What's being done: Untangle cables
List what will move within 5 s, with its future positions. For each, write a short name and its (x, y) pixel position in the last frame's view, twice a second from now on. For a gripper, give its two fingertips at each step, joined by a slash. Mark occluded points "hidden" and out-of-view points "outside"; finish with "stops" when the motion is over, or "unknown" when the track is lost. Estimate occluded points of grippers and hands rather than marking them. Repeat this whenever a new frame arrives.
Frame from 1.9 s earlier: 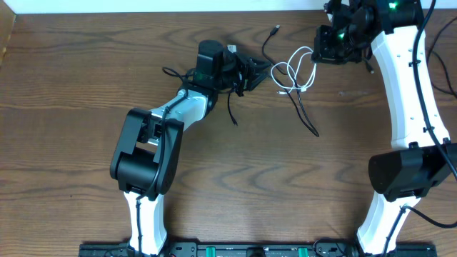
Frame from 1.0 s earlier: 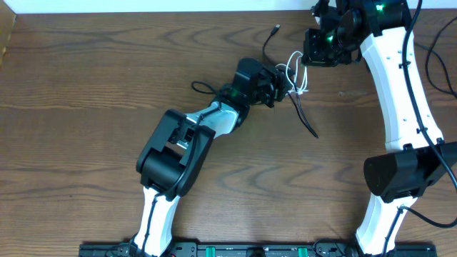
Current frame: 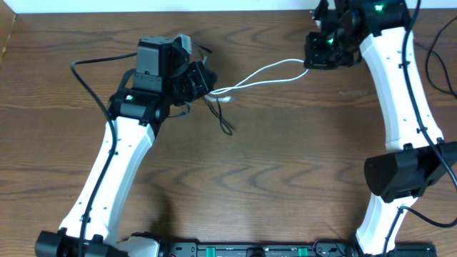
white cable: (253, 81) (199, 126) (205, 120) (209, 114) (204, 113) (206, 109) (240, 101) (314, 99) (292, 84) (336, 74) (371, 90)
black cable: (214, 96) (198, 103) (201, 102) (202, 100) (193, 94) (192, 90) (199, 86) (230, 91) (225, 116) stops
robot's left gripper: (213, 76)/(214, 75) (187, 77)/(188, 76) (185, 71)/(186, 70) (180, 60)/(180, 59) (163, 59)/(163, 57) (162, 59)/(162, 57) (143, 68)/(143, 67) (126, 72)/(126, 70) (149, 98)/(149, 97) stops
robot's right gripper: (308, 64)/(308, 64) (306, 56)/(316, 56) (214, 88)/(225, 81) (203, 103)/(213, 93) (219, 111)/(229, 106) (230, 115)/(230, 115) (330, 97)/(330, 97) (369, 93)/(369, 93) (299, 48)/(299, 48) (346, 33)/(346, 33) outside

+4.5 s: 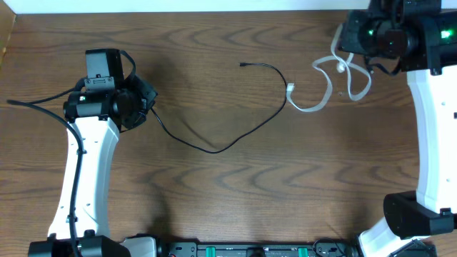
white cable: (336, 74) (371, 90) (407, 105) (428, 114) stops
black cable: (225, 116) (227, 116) (229, 117) (245, 119) (272, 119) (270, 118) (261, 118) (251, 117) (243, 118) (228, 119) (224, 119)
robot's left gripper: (149, 99)/(150, 98) (151, 99)/(152, 98) (151, 98)/(152, 97) (201, 95)/(202, 95) (216, 113)/(244, 105) (203, 122)/(205, 122) (218, 127)/(219, 126) (225, 119)/(227, 119) (198, 119)/(199, 118) (216, 127)/(217, 126) (212, 116)/(213, 116)
robot's right gripper: (346, 33)/(346, 33) outside outside (386, 42)/(416, 57) (338, 50)/(367, 59) (333, 92)/(333, 92) (314, 110)/(314, 110) (290, 110)/(290, 110) (287, 109)/(287, 109) (264, 109)/(264, 109) (247, 110)/(261, 111)

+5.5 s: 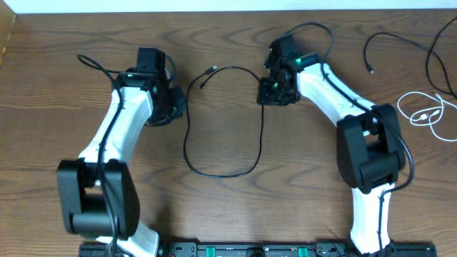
black cable: (223, 119) (217, 120) (212, 121) (206, 121) (204, 121) (208, 128) (211, 134) (233, 131) (360, 85) (437, 84) (430, 95)
robot's left gripper: (178, 112)/(180, 112) (183, 123)/(184, 123) (200, 123)/(201, 123) (185, 119)/(186, 119) (161, 141)/(162, 140) (198, 140)/(198, 140) (200, 142)/(201, 141) (182, 136)/(183, 136) (164, 122)/(165, 122) (164, 123)/(165, 122) (151, 129)/(178, 116)
robot's right gripper: (259, 101)/(267, 102) (248, 108)/(248, 108) (247, 108)/(247, 108) (235, 107)/(235, 107) (236, 108)/(236, 108) (217, 119)/(217, 119) (196, 129)/(204, 128) (217, 123)/(217, 123) (363, 30)/(363, 30) outside (394, 32)/(435, 46)

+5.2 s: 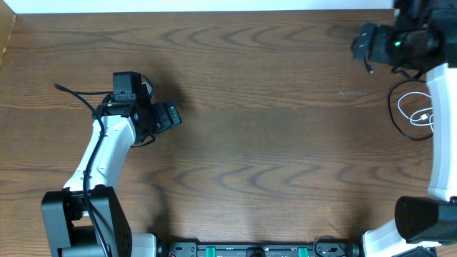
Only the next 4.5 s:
robot's left gripper: (151, 129)/(178, 116) (150, 129)/(178, 116) (150, 129)/(178, 116) (150, 129)/(178, 116) (150, 129)/(178, 116) (126, 94)/(163, 92) (128, 140)/(167, 141) (132, 144)/(169, 146) stops
robot's right gripper: (351, 47)/(392, 53) (320, 64)/(361, 65) (346, 110)/(391, 105) (335, 144)/(373, 141) stops

